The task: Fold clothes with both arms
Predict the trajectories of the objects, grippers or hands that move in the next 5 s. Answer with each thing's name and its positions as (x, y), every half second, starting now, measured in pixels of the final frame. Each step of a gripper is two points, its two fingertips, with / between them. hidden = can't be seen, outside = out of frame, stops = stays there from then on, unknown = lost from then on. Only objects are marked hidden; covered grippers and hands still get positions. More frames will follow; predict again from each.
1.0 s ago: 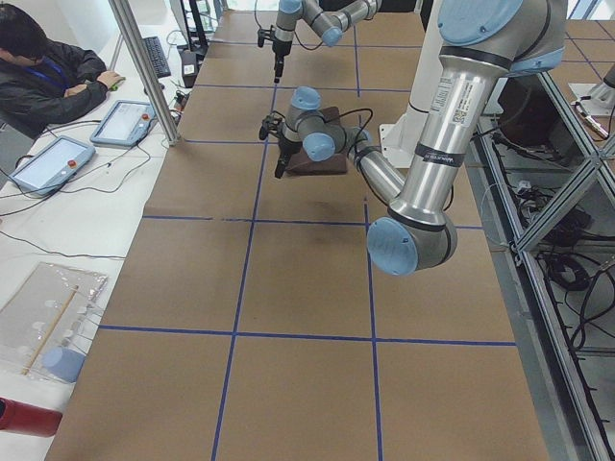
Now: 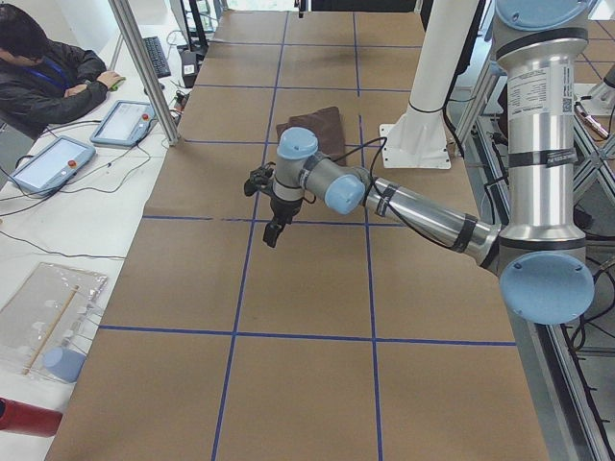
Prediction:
robot's left gripper: (271, 247)/(287, 226) (278, 308)/(286, 277) (302, 361)/(304, 325) (306, 365)/(306, 328) (299, 355)/(301, 318) (289, 349)/(295, 313) (288, 344)/(295, 309) (291, 344)/(298, 310) stops
robot's right gripper: (301, 18)/(297, 9) (314, 14)/(312, 5) stops

